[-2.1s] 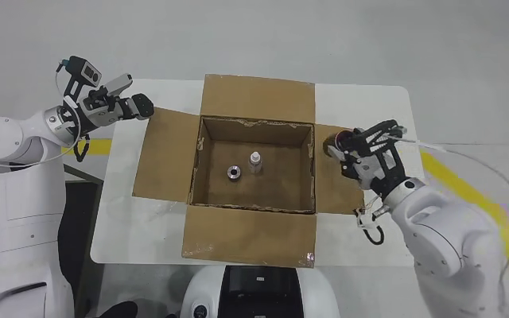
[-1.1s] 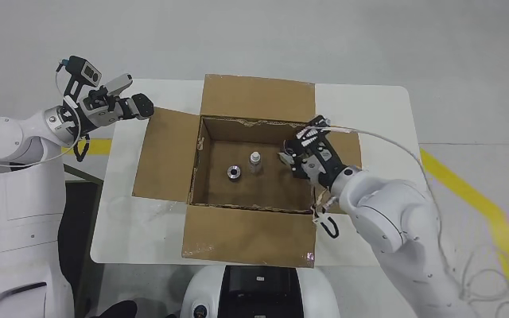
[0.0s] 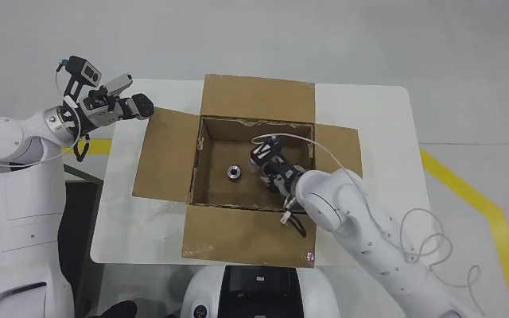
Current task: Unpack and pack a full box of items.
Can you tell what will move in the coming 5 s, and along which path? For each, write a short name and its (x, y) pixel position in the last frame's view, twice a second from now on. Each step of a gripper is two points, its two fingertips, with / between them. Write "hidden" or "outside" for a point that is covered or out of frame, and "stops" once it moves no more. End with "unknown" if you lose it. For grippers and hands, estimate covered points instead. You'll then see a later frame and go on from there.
robot's right gripper: (262, 178)/(276, 166) (261, 180)/(279, 166) (247, 182)/(286, 151) (248, 159)/(293, 137) (308, 136)/(342, 141) (358, 145)/(372, 161) (379, 164)/(385, 177) (376, 184)/(376, 196) (374, 177)/(360, 191) (383, 167)/(354, 175) (352, 160)/(324, 162)

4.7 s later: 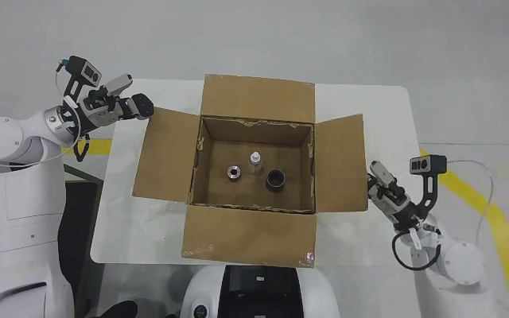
robot's left gripper: (152, 105)/(130, 78) (152, 105)/(130, 78) (152, 105)/(130, 78) (152, 105)/(130, 78) (152, 105)/(130, 78) (152, 105)/(130, 78) (152, 105)/(130, 78) (131, 104)/(114, 83) (148, 137)/(138, 124) (162, 118)/(134, 98) (214, 132)/(195, 115)
robot's right gripper: (376, 163)/(346, 169) (325, 161)/(303, 166) (302, 164)/(288, 171) (299, 167)/(288, 175) (332, 154)/(317, 159) (373, 160)/(360, 166) stops

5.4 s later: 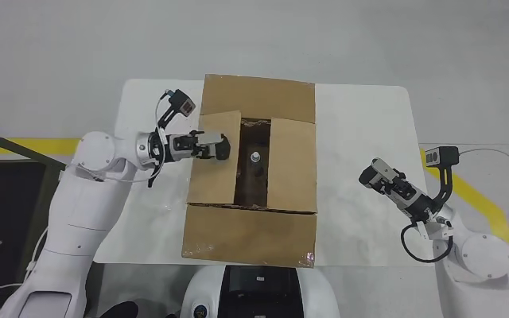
brown cardboard box: (253, 167) (253, 167) (253, 167) (253, 167) (253, 167) (253, 167) (253, 163) (253, 156) stops
robot's left gripper: (229, 148)/(222, 137) (227, 156)/(230, 157) (198, 118)/(189, 110) (165, 122)/(159, 113) (162, 110)/(158, 102) (162, 110)/(158, 101) (162, 110)/(158, 101) (162, 110)/(158, 101) (162, 110)/(158, 101) (162, 110)/(158, 101) (168, 103)/(170, 97)
robot's right gripper: (376, 161)/(362, 167) (376, 161)/(362, 167) (376, 161)/(362, 167) (372, 167)/(353, 174) (364, 216)/(340, 223) (338, 249)/(316, 254) (325, 240)/(296, 246) (345, 215)/(300, 223) (328, 193)/(294, 201) (323, 176)/(295, 190) (323, 176)/(295, 190)

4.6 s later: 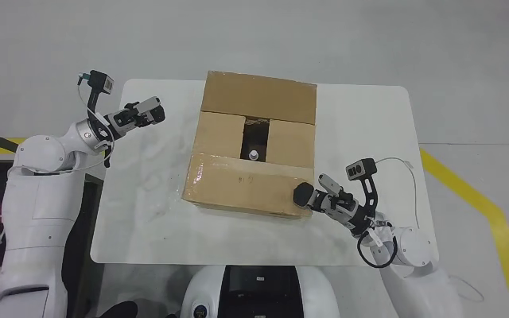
robot's left gripper: (162, 110)/(158, 101) (172, 100)/(176, 95) (196, 97)/(200, 88) (209, 89)/(209, 74) (209, 73)/(191, 47) (213, 85)/(180, 53) (209, 121)/(181, 92) (208, 138)/(188, 116) (206, 145)/(190, 124) (195, 132)/(175, 113) (193, 130)/(173, 111)
robot's right gripper: (323, 176)/(295, 190) (323, 176)/(295, 190) (323, 176)/(295, 190) (323, 176)/(295, 190) (323, 176)/(295, 190) (323, 176)/(295, 190) (323, 176)/(295, 190) (325, 170)/(295, 183) (333, 144)/(300, 161) (334, 144)/(304, 166) (331, 141)/(304, 164)

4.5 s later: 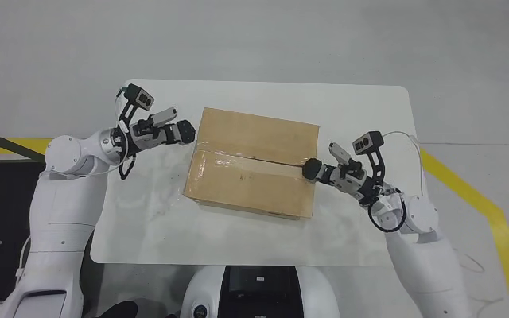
robot's left gripper: (195, 132)/(175, 113) (193, 130)/(173, 111) (186, 126)/(166, 105) (176, 172)/(167, 153) (188, 167)/(181, 148) (195, 159)/(183, 137) (192, 136)/(168, 113) (198, 127)/(167, 104) (234, 137)/(207, 115) (224, 128)/(196, 107) (183, 150)/(165, 130)

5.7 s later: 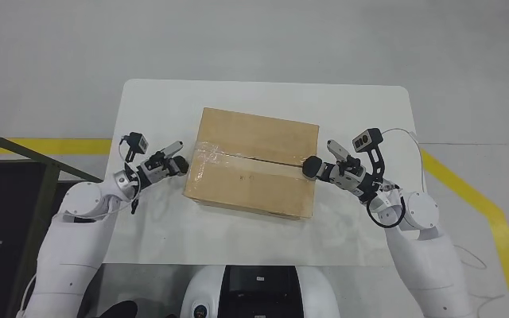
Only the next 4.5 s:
robot's left gripper: (187, 164)/(181, 143) (196, 153)/(177, 128) (197, 131)/(162, 105) (241, 122)/(206, 94) (249, 117)/(202, 94) (261, 112)/(206, 87) (273, 99)/(210, 76) (209, 104)/(149, 83) (152, 119)/(99, 104) (141, 121)/(95, 106)

